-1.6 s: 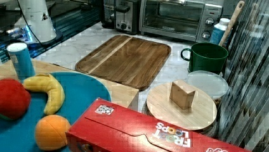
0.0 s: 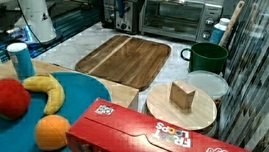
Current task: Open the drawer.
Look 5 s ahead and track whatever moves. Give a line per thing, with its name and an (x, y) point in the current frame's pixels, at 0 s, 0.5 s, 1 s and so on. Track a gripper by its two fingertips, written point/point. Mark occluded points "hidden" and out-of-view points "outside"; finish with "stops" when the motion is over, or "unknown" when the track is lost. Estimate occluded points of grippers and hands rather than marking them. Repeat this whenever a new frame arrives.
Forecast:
wooden drawer with black handle: (67, 97) (67, 97) (67, 97) (67, 97) (67, 97) (67, 97) (67, 97) (67, 97) (69, 95) (79, 84) (92, 72)
robot gripper: (121, 18)/(135, 12) (117, 25)/(132, 19) (113, 33)/(129, 26) (96, 48)/(116, 41) (95, 64)/(114, 55) (92, 73)/(113, 63) (90, 76)/(112, 68) (87, 80)/(111, 72) (88, 79)/(113, 72) (102, 69)/(124, 64) (117, 57)/(136, 54)

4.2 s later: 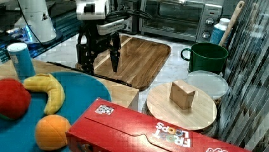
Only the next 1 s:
wooden drawer with black handle: (69, 94) (85, 78) (95, 69)
robot gripper: (89, 78)/(115, 72) (110, 63)/(131, 59) (119, 54)/(138, 52)

